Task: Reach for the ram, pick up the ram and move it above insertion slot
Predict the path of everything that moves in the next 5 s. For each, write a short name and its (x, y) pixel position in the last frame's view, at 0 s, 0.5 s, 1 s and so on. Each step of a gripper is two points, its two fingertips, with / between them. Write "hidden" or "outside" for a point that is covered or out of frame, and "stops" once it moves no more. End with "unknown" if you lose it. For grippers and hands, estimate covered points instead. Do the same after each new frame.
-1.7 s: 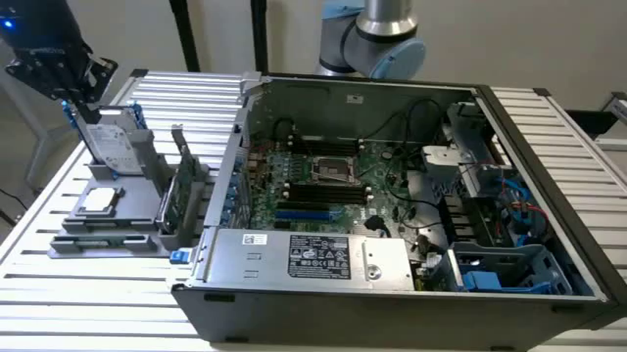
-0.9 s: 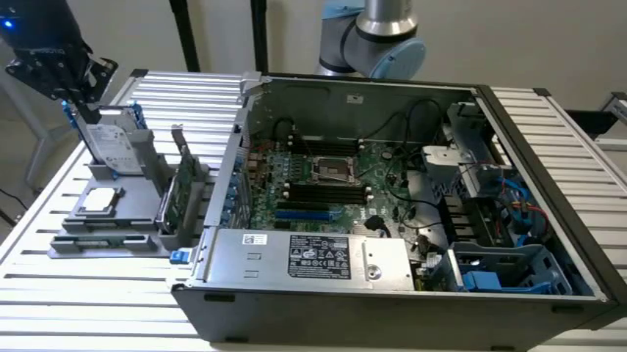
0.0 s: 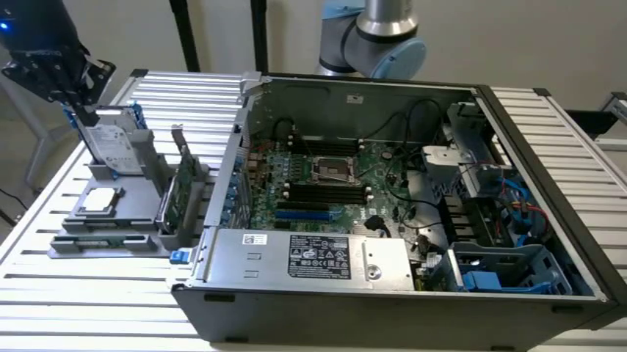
gripper: (95, 122)/(94, 122) (91, 128)/(90, 128) (86, 137)/(86, 137) (81, 146)/(80, 146) (76, 154)/(75, 154) (72, 161)/(71, 161) stops

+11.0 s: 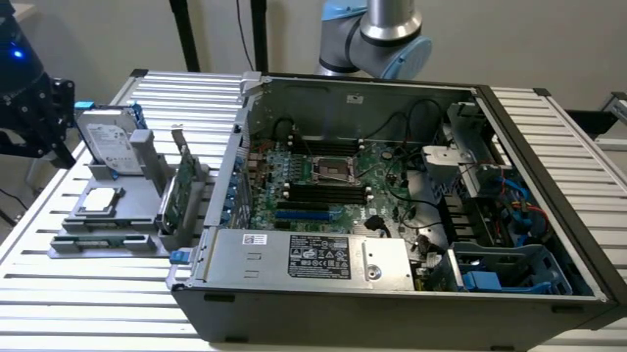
gripper: (72, 168)/(72, 168) (73, 169)/(72, 170) (72, 170)/(72, 170) (72, 170)/(72, 170) (73, 169)/(72, 172) (77, 163)/(70, 181) (80, 165)/(71, 188) (83, 170)/(74, 193) (85, 175)/(77, 199) (87, 181)/(79, 205) (89, 187)/(81, 210)

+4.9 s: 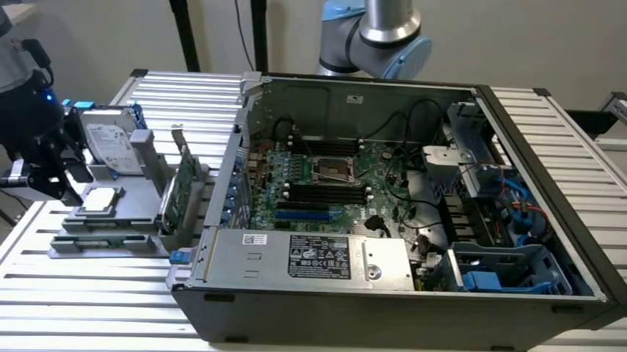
gripper: (88, 186)/(80, 209) (90, 191)/(83, 215) (92, 196)/(85, 220) (94, 201)/(87, 224) (96, 205)/(90, 229) (99, 210)/(92, 233) (101, 214)/(94, 237) (103, 217)/(97, 240) (105, 221)/(99, 244) (107, 224)/(101, 247) (108, 227)/(102, 250)

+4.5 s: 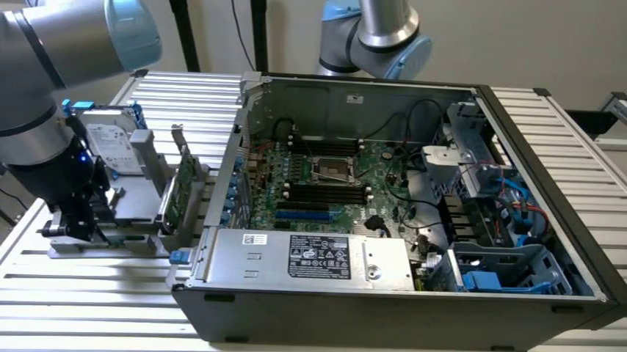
gripper: (107, 224)/(101, 247) (108, 227)/(102, 250) (108, 229)/(102, 252) (108, 229)/(102, 252) (108, 230)/(102, 253) (108, 231)/(102, 255) (109, 233)/(103, 256) (108, 240)/(105, 252) stops

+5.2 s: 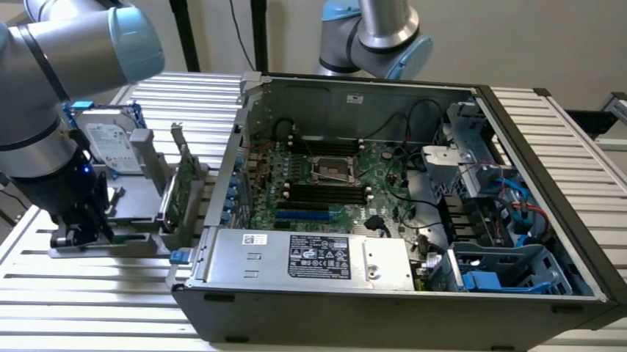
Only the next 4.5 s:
green RAM stick: (102, 240) (100, 237) (98, 235) (96, 233) (91, 225) (86, 218) (81, 211) (76, 204) (74, 194) (74, 188)
gripper: (107, 244)/(106, 246) (106, 242)/(106, 244) (105, 240)/(104, 242) (103, 237)/(102, 239) (99, 230)/(98, 233) (95, 224)/(94, 226) (91, 217)/(90, 219) (86, 206)/(85, 208) (87, 194)/(86, 196) (92, 185)/(91, 187)

